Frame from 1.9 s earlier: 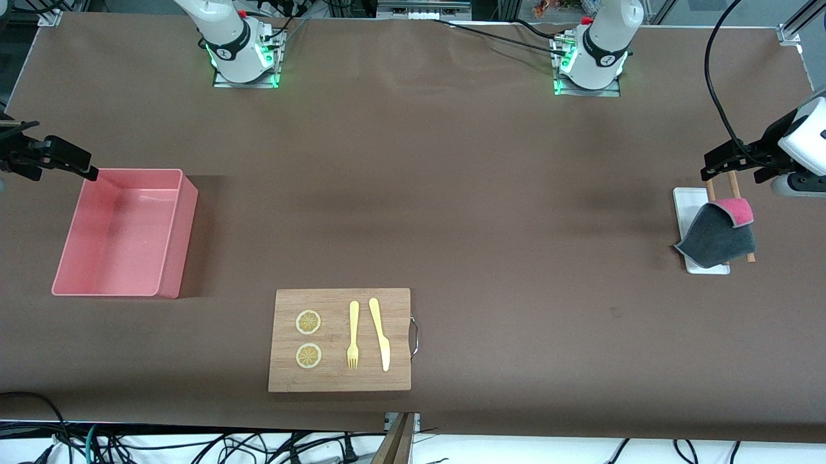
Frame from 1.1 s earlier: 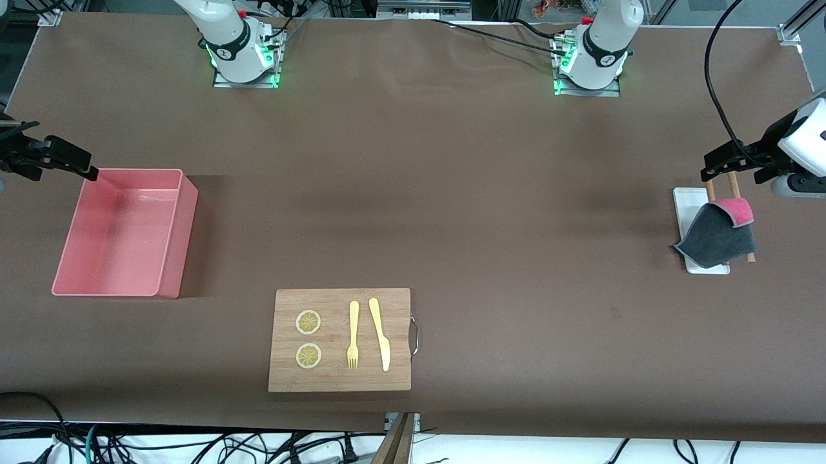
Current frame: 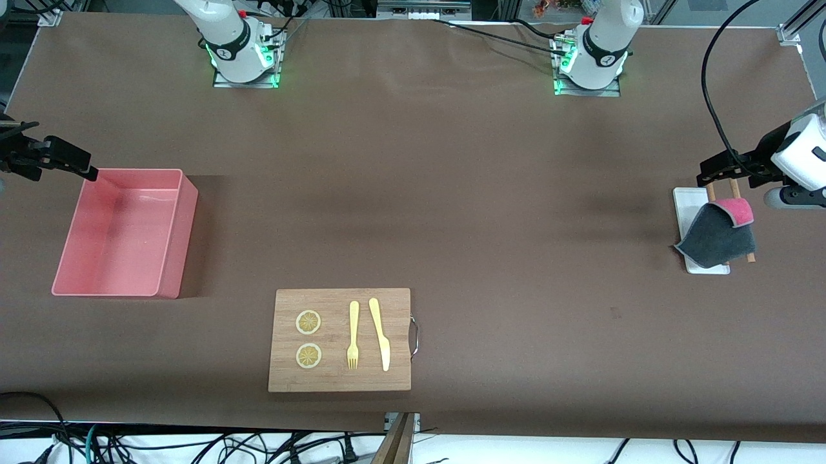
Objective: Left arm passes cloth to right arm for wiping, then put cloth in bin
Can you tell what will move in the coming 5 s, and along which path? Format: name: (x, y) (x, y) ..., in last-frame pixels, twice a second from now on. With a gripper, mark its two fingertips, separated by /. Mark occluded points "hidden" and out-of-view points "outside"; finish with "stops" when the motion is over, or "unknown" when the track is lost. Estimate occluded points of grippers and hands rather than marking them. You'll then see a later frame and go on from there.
robot's left gripper: (701, 181)/(750, 182) (705, 196)/(753, 196) (719, 203)/(764, 200) (728, 220)/(770, 207) (724, 225)/(760, 210) (722, 213)/(744, 203) (719, 217)/(739, 208) (720, 216)/(739, 208) (727, 217)/(747, 209) (734, 216)/(743, 212) (737, 215)/(738, 215)
robot's right gripper: (42, 176)/(93, 176) (42, 176)/(93, 176) (42, 176)/(93, 176) (42, 176)/(94, 176) (42, 176)/(94, 177) (42, 176)/(94, 177) (42, 176)/(94, 177) (42, 176)/(94, 177) (42, 177)/(94, 177) (68, 197)/(116, 197) (114, 213)/(155, 216)

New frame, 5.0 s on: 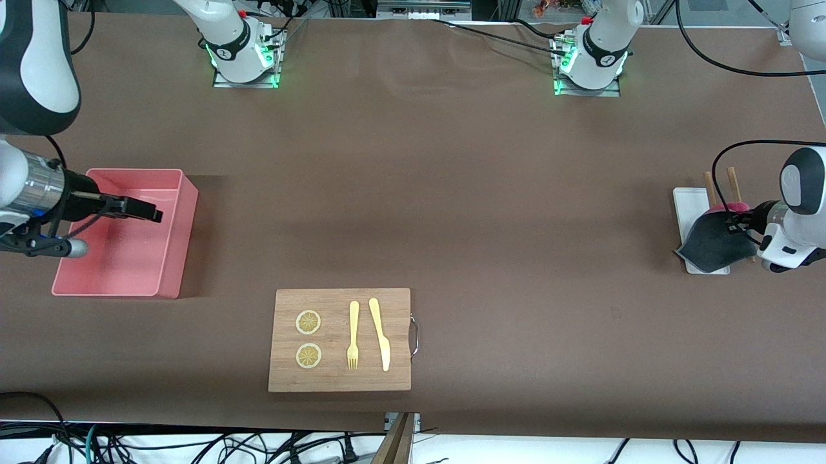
pink and grey cloth: (716, 240) (709, 236) (702, 233) (662, 229) (595, 224) (517, 224) (465, 230) (442, 235) (434, 235) (431, 238) (416, 263)
robot's left gripper: (737, 215)/(738, 215) (749, 209)/(750, 209) (749, 206)/(750, 205) (708, 199)/(708, 199) (624, 194)/(624, 193) (526, 191)/(526, 190) (470, 203)/(471, 203) (443, 213)/(443, 212) (439, 211)/(440, 211) (440, 212)/(440, 212) (441, 220)/(452, 201)
robot's right gripper: (119, 214)/(159, 218) (166, 218)/(199, 232) (221, 225)/(250, 246) (285, 236)/(305, 266) (329, 248)/(342, 282) (369, 252)/(377, 285) (391, 247)/(399, 280) (405, 243)/(413, 275) (418, 243)/(423, 262) (418, 256)/(418, 257) (415, 249)/(416, 250)

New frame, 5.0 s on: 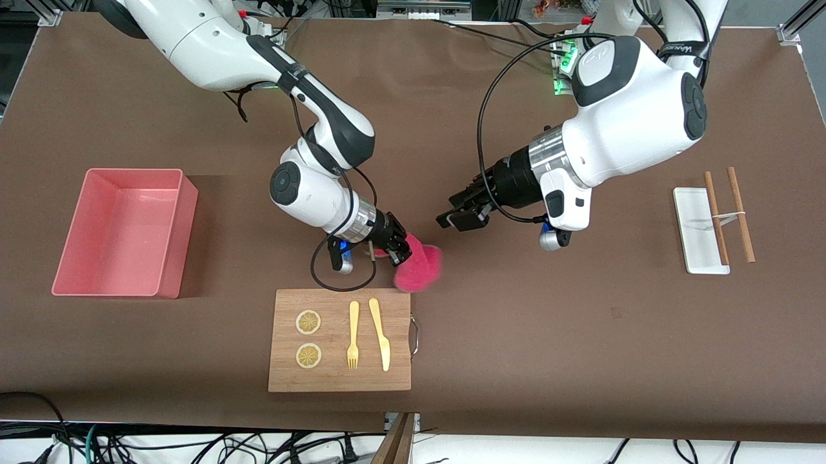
pink and grey cloth: (416, 264) (418, 234) (386, 220) (315, 230) (265, 239) (269, 232) (316, 230) (328, 232) (324, 234) (319, 236) (287, 239)
robot's left gripper: (440, 220)/(451, 202) (505, 220)/(527, 185) (577, 212)/(609, 186) (652, 198)/(696, 186) (691, 169)/(744, 173) (687, 161)/(737, 166) (685, 168)/(735, 170) stops
robot's right gripper: (415, 250)/(416, 251) (403, 223)/(404, 223) (354, 215)/(355, 216) (276, 235)/(276, 236) (223, 246)/(224, 246) (259, 232)/(260, 232) (323, 232)/(324, 233) (371, 228)/(371, 228) (362, 218)/(363, 218) (305, 231)/(306, 231) (257, 239)/(258, 240)

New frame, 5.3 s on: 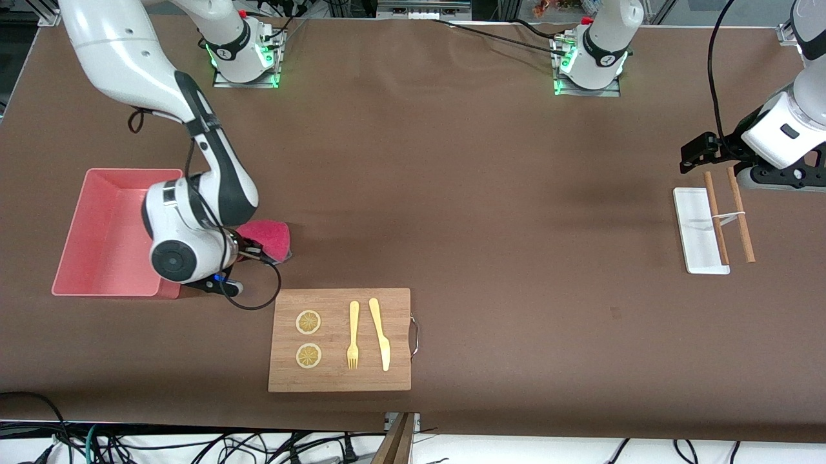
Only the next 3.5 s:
pink and grey cloth: (263, 241) (198, 217) (117, 198) (123, 213) (133, 222) (142, 223) stops
robot's right gripper: (243, 240)/(244, 240) (176, 210)/(177, 210) (88, 190)/(89, 190) (80, 203)/(81, 203) (118, 225)/(118, 225) (119, 236)/(137, 235) (64, 216)/(106, 216) (52, 182)/(102, 179)

